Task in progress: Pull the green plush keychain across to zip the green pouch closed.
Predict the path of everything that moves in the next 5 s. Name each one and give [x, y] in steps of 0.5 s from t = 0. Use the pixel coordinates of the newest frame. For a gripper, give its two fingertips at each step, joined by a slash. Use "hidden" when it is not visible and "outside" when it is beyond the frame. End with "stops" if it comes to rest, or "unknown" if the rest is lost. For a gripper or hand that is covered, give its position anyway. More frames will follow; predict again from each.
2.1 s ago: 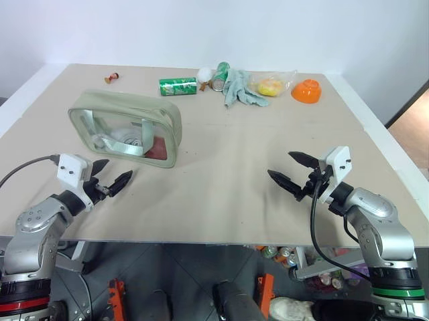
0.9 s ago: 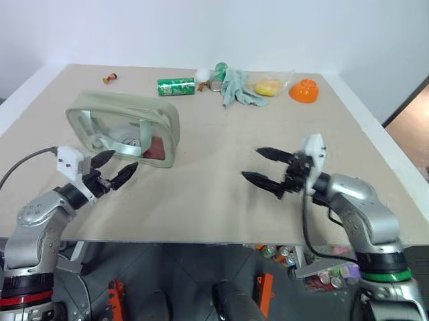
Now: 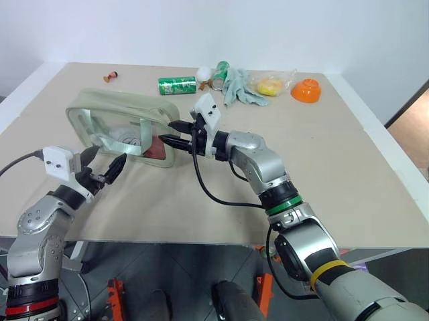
green pouch with clear window: [125, 128] [119, 130] [142, 136] [188, 142] [213, 135] [216, 144] [224, 150] [226, 154] stops
green plush keychain: hidden hidden hidden [132, 130] [161, 110] [163, 127] [165, 140] [164, 151] [164, 148] stops
left gripper: [99, 146]/[127, 153] [99, 145]/[126, 152] [105, 149]/[130, 159] [135, 161]/[152, 180] [169, 165]/[180, 190] [168, 166]/[180, 189] [167, 167]/[179, 190] [166, 165]/[178, 188] [165, 159]/[178, 181] [157, 150]/[173, 169] [143, 141]/[162, 155]
right gripper: [168, 124]/[158, 136] [161, 123]/[156, 128] [191, 131]/[187, 135] [246, 135]/[241, 140] [271, 145]/[265, 150] [271, 137]/[266, 143] [285, 142]/[279, 147] [286, 142]/[280, 151] [283, 139]/[273, 161] [282, 142]/[273, 153] [282, 144]/[273, 150]

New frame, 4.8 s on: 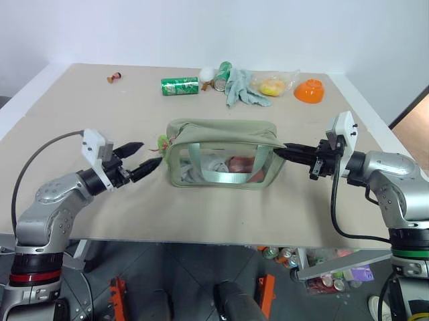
green plush keychain: [164, 146] [165, 145] [166, 143] [162, 128] [178, 111] [206, 108] [219, 109] [221, 122] [221, 128] [217, 124] [215, 123]
left gripper: [144, 143]/[163, 158] [140, 137]/[160, 150] [159, 132]/[168, 146] [156, 119]/[161, 127] [172, 99]/[176, 106] [204, 95]/[206, 102] [219, 95]/[221, 102] [226, 106]/[223, 117] [210, 94]/[218, 125] [168, 87]/[184, 111] [168, 134]/[183, 154]

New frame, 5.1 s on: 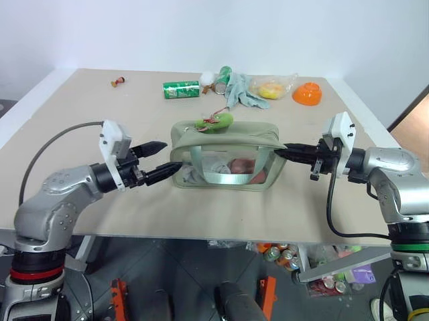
green pouch with clear window: [227, 156] [227, 156] [228, 157] [228, 157] [232, 157] [233, 157] [234, 157] [234, 155] [234, 153] [237, 157] [237, 159]
green plush keychain: [214, 122] [214, 123] [217, 122] [212, 118] [214, 118] [213, 118] [212, 117] [259, 106] [304, 104] [319, 153] [308, 172]
left gripper: [168, 144]/[183, 163] [176, 145]/[188, 159] [181, 148]/[186, 152] [180, 147]/[185, 151] [183, 148]/[188, 151] [183, 148]/[189, 151] [184, 148]/[189, 152] [184, 147]/[189, 151] [184, 146]/[189, 150] [186, 147]/[192, 151] [187, 148]/[192, 152]
right gripper: [282, 144]/[274, 151] [282, 144]/[274, 152] [285, 146]/[275, 156] [319, 94]/[304, 114] [237, 103]/[230, 130] [220, 102]/[215, 128] [219, 108]/[212, 118] [265, 100]/[261, 108] [310, 102]/[306, 109] [322, 150]/[319, 154] [316, 170]/[313, 175]

